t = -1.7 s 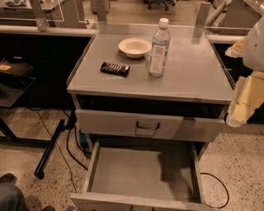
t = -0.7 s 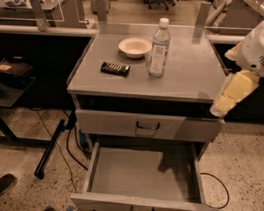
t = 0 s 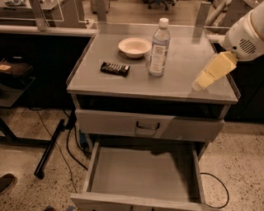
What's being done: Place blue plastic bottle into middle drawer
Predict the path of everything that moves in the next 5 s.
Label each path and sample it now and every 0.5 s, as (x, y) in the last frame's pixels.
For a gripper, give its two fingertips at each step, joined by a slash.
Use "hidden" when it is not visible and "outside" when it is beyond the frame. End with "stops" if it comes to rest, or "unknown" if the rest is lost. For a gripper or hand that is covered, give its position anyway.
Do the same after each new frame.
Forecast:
robot gripper with yellow fingers: (196, 87)/(220, 42) (190, 83)/(215, 42) (176, 70)/(205, 35) (172, 66)/(202, 36) (165, 65)/(195, 36) (157, 64)/(187, 36) (148, 62)/(178, 36) (143, 61)/(172, 36) (141, 61)/(169, 37) (144, 59)/(164, 42) (146, 57)/(159, 47)

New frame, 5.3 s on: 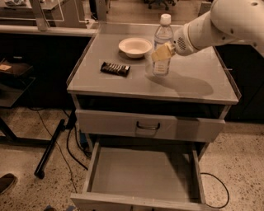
clear plastic bottle with blue label: (163, 47) (171, 54) (174, 58) (177, 63) (184, 82) (183, 90) (179, 113) (174, 130) (174, 138) (173, 146) (179, 150)
robot gripper with yellow fingers: (153, 57)/(165, 46) (159, 66)/(172, 54) (161, 70)/(174, 57) (163, 75)/(177, 62) (169, 92)/(184, 78) (169, 99)/(183, 85) (164, 120)/(179, 107) (161, 136)/(175, 125) (161, 143)/(174, 133) (161, 150)/(173, 141) (167, 152)/(179, 144)

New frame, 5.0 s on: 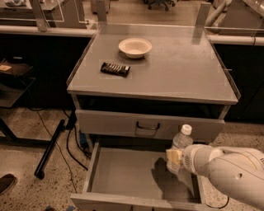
clear plastic bottle with blue label: (179, 150) (181, 151) (178, 156) (177, 156) (173, 161) (169, 165) (171, 164) (168, 168) (167, 170) stops
robot gripper with yellow fingers: (167, 152)/(179, 144) (168, 152)/(180, 145) (166, 157)/(177, 150) (165, 156)/(176, 150) (162, 161)/(172, 156) (159, 164)/(169, 160) (160, 163)/(170, 159) (157, 167)/(167, 164) (156, 168)/(166, 166) stops

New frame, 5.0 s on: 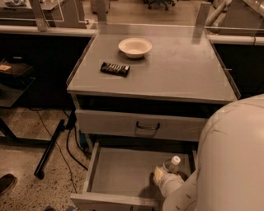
clear plastic bottle with blue label: (167, 171) (163, 171) (162, 171) (162, 171) (160, 171) (159, 173) (157, 174) (157, 173) (156, 173) (155, 173) (154, 171)
robot gripper with yellow fingers: (156, 169)/(166, 167) (153, 169)/(162, 167) (152, 169)/(161, 168) (152, 168)/(161, 168) (150, 169)/(159, 168) (148, 171)/(157, 169) (147, 171)/(156, 169) (147, 171)/(156, 169) (146, 171)/(155, 169) (146, 170)/(155, 169) (144, 170)/(153, 168)

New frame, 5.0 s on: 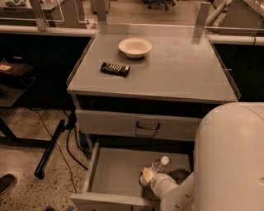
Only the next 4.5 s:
clear plastic bottle with blue label: (154, 171) (153, 171) (153, 172) (153, 172) (152, 172) (152, 172) (151, 172) (151, 172) (159, 173) (166, 174)
robot gripper with yellow fingers: (144, 170)/(153, 168) (144, 170)/(152, 168) (143, 170)/(152, 168) (143, 170)/(152, 168) (143, 170)/(151, 168) (142, 170)/(151, 168) (141, 171)/(151, 169) (141, 171)/(151, 169) (136, 171)/(156, 169) (131, 171)/(162, 170)

